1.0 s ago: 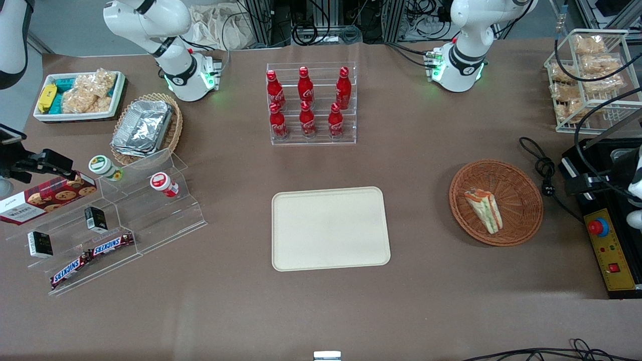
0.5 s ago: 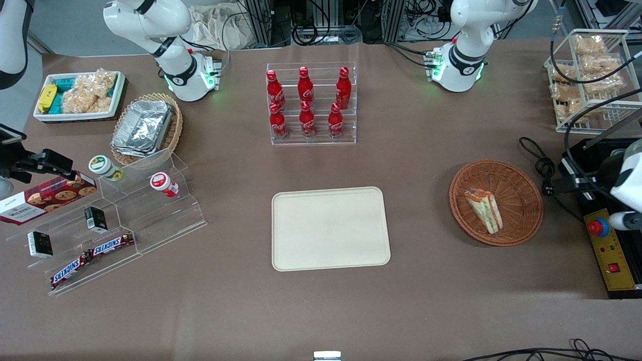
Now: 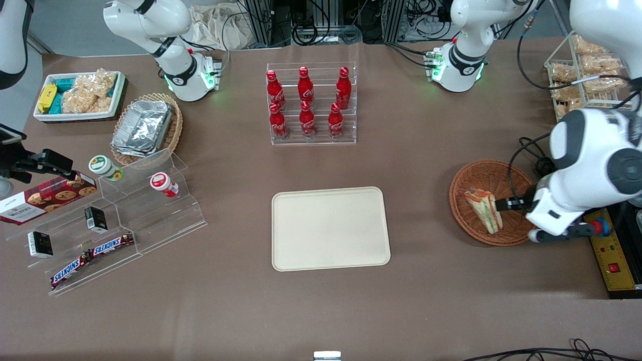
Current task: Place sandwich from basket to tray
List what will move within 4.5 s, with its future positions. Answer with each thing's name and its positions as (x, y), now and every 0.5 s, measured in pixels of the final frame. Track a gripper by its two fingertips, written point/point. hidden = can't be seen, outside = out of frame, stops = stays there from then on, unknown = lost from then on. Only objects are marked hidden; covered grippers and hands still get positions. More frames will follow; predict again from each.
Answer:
wrapped triangular sandwich: (485, 210) (485, 210) (485, 209) (482, 209) (446, 215) (410, 221) (384, 228) (371, 232) stops
right gripper: (530, 226)/(548, 226) (488, 219)/(504, 216) (483, 215)/(496, 211) (480, 214)/(493, 210) (442, 221)/(455, 219) (404, 229)/(417, 228) (378, 234)/(391, 234) (393, 234)/(408, 234) (468, 225)/(485, 225) (542, 217)/(562, 217)

